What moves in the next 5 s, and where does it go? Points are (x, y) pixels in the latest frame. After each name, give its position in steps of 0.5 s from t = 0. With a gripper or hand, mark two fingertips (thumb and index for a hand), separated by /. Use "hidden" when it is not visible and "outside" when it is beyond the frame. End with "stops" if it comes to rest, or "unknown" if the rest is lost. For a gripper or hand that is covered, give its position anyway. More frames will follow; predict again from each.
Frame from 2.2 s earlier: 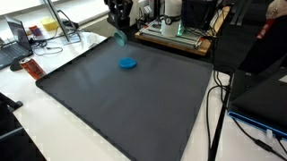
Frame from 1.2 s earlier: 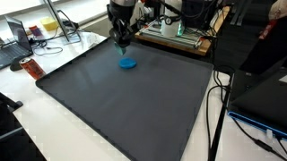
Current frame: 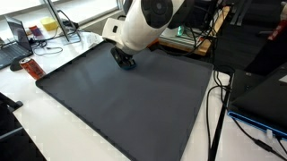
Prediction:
teal measuring scoop: hidden hidden hidden hidden (117, 68) (118, 65) (120, 65) (121, 64) (122, 63) (123, 62) (123, 60)
human hand: outside outside outside outside (275, 14)/(278, 17) (273, 14)/(276, 17) (272, 14)/(275, 17) (270, 14)/(273, 17) (268, 14)/(271, 17) (266, 14)/(270, 17) (265, 15)/(268, 18)
gripper: (117, 52)/(121, 61) (118, 56)/(122, 65) (120, 59)/(124, 67) (117, 58)/(121, 66) (110, 58)/(116, 65) (112, 55)/(119, 59) (112, 54)/(119, 57) (112, 54)/(120, 55) (112, 52)/(119, 52) (113, 50)/(120, 49) (112, 49)/(118, 47)

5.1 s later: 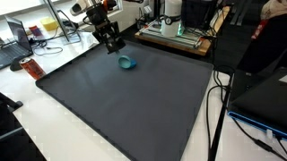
teal measuring scoop: (123, 59) (124, 59) (123, 58) (123, 55) (122, 54) (121, 52) (118, 49) (121, 48) (126, 45) (126, 42) (126, 39)
gripper: (111, 49)/(118, 47) (113, 49)/(119, 47) (111, 49)/(116, 46) (110, 49)/(115, 44) (110, 45)/(114, 39) (108, 46)/(112, 40) (104, 43)/(109, 37) (108, 39)/(114, 35) (113, 35)/(120, 31) (115, 29)/(123, 27) (118, 24)/(127, 25)

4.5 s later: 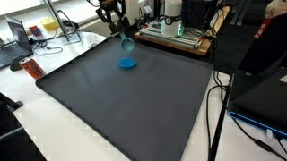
teal measuring scoop: (126, 42) (126, 39) (126, 39) (125, 41) (125, 47) (128, 54) (128, 57) (128, 58) (128, 60) (127, 61) (127, 62)
human hand: (268, 14)/(271, 17) (267, 15)/(270, 18) (267, 14)/(270, 18) (266, 15)/(270, 18) (267, 8)/(268, 14) (266, 7)/(264, 15) (267, 6)/(264, 17) (266, 8)/(262, 17) stops
gripper: (115, 29)/(123, 27) (117, 24)/(126, 25) (117, 25)/(126, 25) (118, 27)/(127, 28) (119, 37)/(127, 39) (122, 46)/(130, 47) (122, 51)/(130, 51) (122, 53)/(130, 53) (121, 55)/(130, 56) (120, 57)/(128, 57) (119, 58)/(128, 58)

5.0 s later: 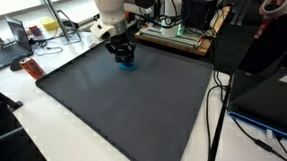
teal measuring scoop: (127, 62) (125, 66) (122, 70) (121, 70) (120, 71) (119, 70) (118, 69) (117, 66) (115, 64) stops
blue dough disc: (128, 65) (126, 69) (125, 73) (124, 75) stops
human hand: (265, 7)/(262, 16) (264, 5)/(261, 12) (264, 4)/(261, 9) (265, 3)/(265, 7) (266, 3)/(269, 5) (267, 2)/(271, 4) outside outside outside outside (255, 6)/(252, 13)
gripper: (119, 58)/(128, 58) (117, 60)/(125, 61) (114, 61)/(123, 62) (112, 62)/(121, 64) (112, 61)/(121, 62) (111, 59)/(121, 59) (111, 56)/(120, 57) (109, 53)/(118, 54) (107, 46)/(118, 47) (106, 43)/(117, 44) (105, 49)/(114, 50)

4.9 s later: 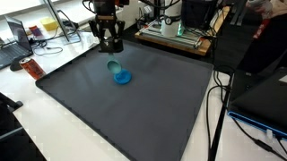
teal measuring scoop: (113, 64) (113, 71) (113, 76) (113, 78) (111, 79) (108, 80) (106, 79) (104, 78) (103, 76) (101, 73) (103, 64)
human hand: (255, 5)/(252, 12) (255, 9)/(253, 17) (258, 11)/(257, 19) (265, 13)/(267, 17) stops
gripper: (105, 48)/(114, 48) (106, 57)/(115, 58) (105, 63)/(113, 65) (105, 64)/(114, 66) (103, 65)/(111, 67) (99, 66)/(105, 66) (95, 66)/(100, 65) (93, 67)/(96, 65) (93, 65)/(96, 63) (92, 62)/(94, 60) (94, 54)/(97, 51)

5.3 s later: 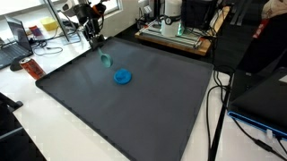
teal measuring scoop: (105, 58) (113, 53) (117, 51) (117, 49) (119, 49) (120, 50) (118, 57) (117, 63) (115, 69) (114, 73) (113, 77)
gripper: (96, 47)/(100, 44) (103, 41)/(108, 37) (107, 37)/(113, 35) (107, 33)/(115, 32) (111, 32)/(120, 33) (111, 32)/(121, 34) (110, 42)/(120, 44) (108, 49)/(117, 52) (108, 56)/(117, 60) (107, 64)/(116, 70) (108, 67)/(117, 73)

